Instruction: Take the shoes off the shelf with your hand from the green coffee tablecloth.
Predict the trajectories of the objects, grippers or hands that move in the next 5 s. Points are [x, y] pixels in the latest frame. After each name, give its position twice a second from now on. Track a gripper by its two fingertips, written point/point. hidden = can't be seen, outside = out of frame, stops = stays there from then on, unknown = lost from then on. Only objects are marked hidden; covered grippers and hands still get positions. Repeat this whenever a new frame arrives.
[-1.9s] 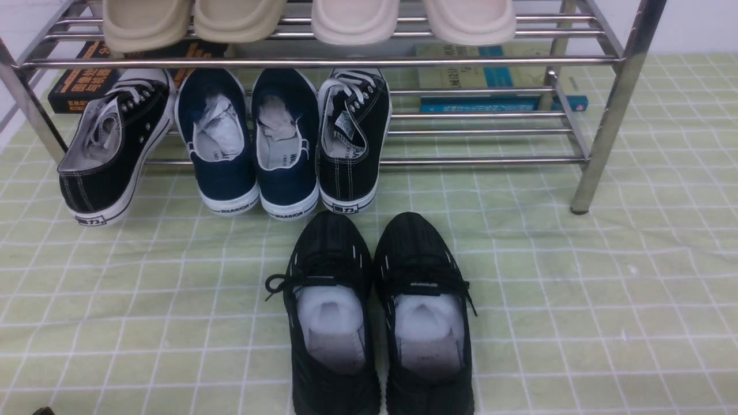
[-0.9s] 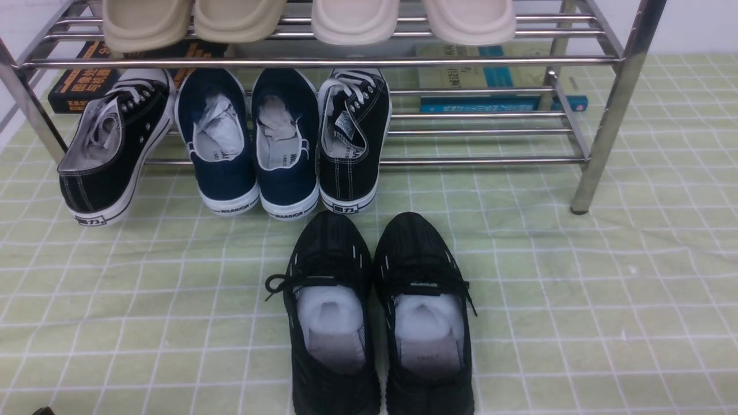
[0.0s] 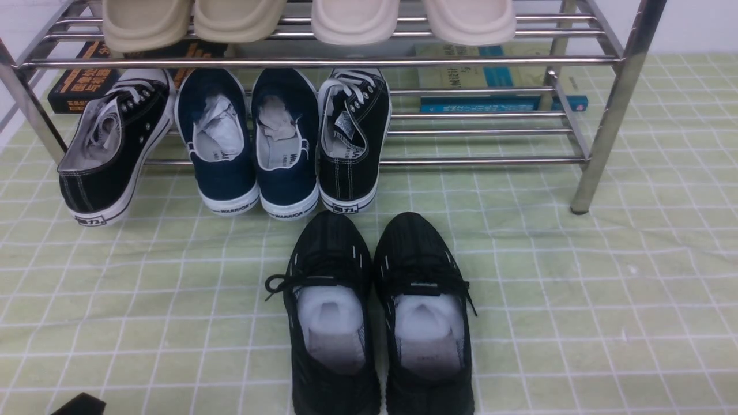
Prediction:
navy slip-on shoe: [217, 141] [217, 141] [217, 141] [217, 141] [217, 141] [213, 150] [192, 200] [172, 249] [142, 302] [151, 310] [152, 303]
robot's left gripper: outside/[86, 409] [6, 335]/[6, 335] [64, 224]/[76, 218] [165, 136]/[200, 124] [185, 153]/[217, 144] [176, 160]/[206, 150] [170, 141]/[174, 140] [170, 142]/[174, 141] [94, 304]/[99, 303] [109, 321]/[114, 319] [116, 311]/[120, 310]

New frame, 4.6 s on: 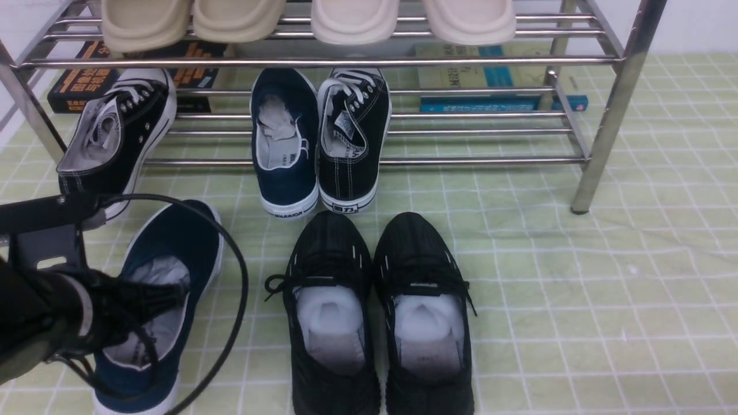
navy slip-on shoe: [285, 142] [285, 142] [285, 142] [285, 142] [285, 142] [285, 142] [285, 142] [276, 142] [253, 141] [240, 229] [224, 277]
robot's left gripper: [115, 314]/[120, 313] [113, 306]/[118, 305] [121, 321]/[128, 319] [48, 305]/[94, 296] [166, 217]/[175, 215] [193, 210]/[196, 209] [205, 158]/[238, 141] [254, 158]/[284, 144] [234, 150]/[236, 149] [197, 200]/[200, 199] [183, 283]/[186, 282]

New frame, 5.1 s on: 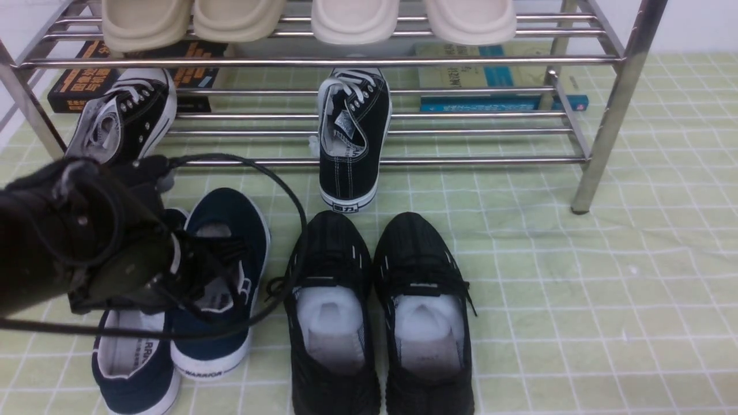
navy slip-on shoe: [220, 284] [229, 288] [229, 294] [229, 294] [229, 294] [229, 294] [238, 290] [243, 292] [241, 297] [239, 303] [239, 305]
robot's left gripper: [187, 287]/[190, 286] [201, 302]/[207, 300] [172, 302]/[218, 280] [158, 186]/[162, 184] [199, 241]/[231, 234] [204, 248]/[242, 249] [228, 252]/[231, 252] [233, 240]/[236, 239] [225, 260]/[243, 259] [156, 174]/[186, 170] [9, 272]/[9, 272]

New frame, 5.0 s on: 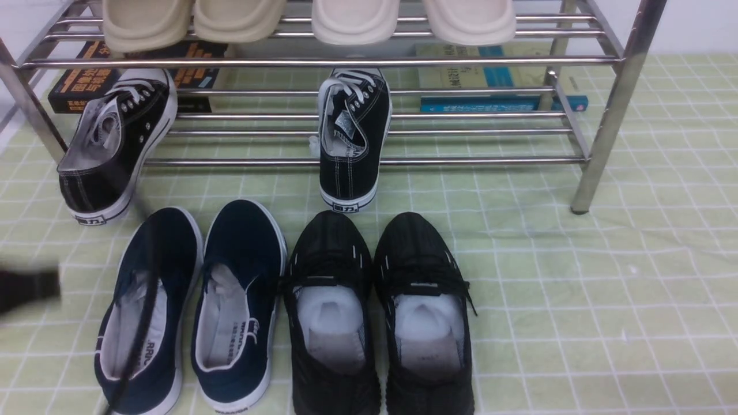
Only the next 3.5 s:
robot's left gripper: [9, 272]/[9, 272] [64, 383]/[66, 382] [85, 398]/[88, 397] outside outside outside stops

